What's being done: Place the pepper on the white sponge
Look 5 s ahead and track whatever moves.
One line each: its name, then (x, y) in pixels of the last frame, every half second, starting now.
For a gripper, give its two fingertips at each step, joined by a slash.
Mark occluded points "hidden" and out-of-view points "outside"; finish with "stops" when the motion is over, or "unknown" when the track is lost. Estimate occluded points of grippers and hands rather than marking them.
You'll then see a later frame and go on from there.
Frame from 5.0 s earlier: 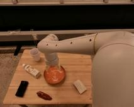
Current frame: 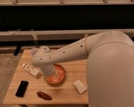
robot's right gripper: (45, 80)/(58, 75) (44, 82)/(57, 77) (44, 84)/(56, 78) (44, 85)/(56, 79) (43, 87)/(55, 80) (43, 87)/(54, 81) (42, 87)/(54, 81) (42, 88)/(53, 81) (42, 88)/(53, 81) (40, 89)/(51, 81) (35, 93)/(47, 84)

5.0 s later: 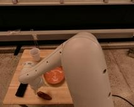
dark red pepper: (44, 96) (45, 95) (46, 94) (47, 93) (48, 92) (49, 91) (50, 90) (51, 89) (52, 88) (55, 89) (61, 91)
robot's right gripper: (35, 93)/(47, 84) (35, 97)/(47, 88) (36, 99)/(46, 91) (40, 96)/(44, 93) (42, 94)/(45, 91) (43, 90)/(47, 87) (44, 88)/(47, 86) (49, 88)/(52, 86) (48, 86)/(51, 84) (51, 87)/(54, 85) (57, 87)/(60, 86)

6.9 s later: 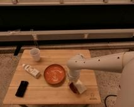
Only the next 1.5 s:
dark red pepper: (74, 88) (74, 85) (67, 83) (65, 82)
robot's right gripper: (65, 84)/(76, 81) (69, 80)/(79, 78) (75, 79)/(79, 78) (72, 80)/(81, 78)

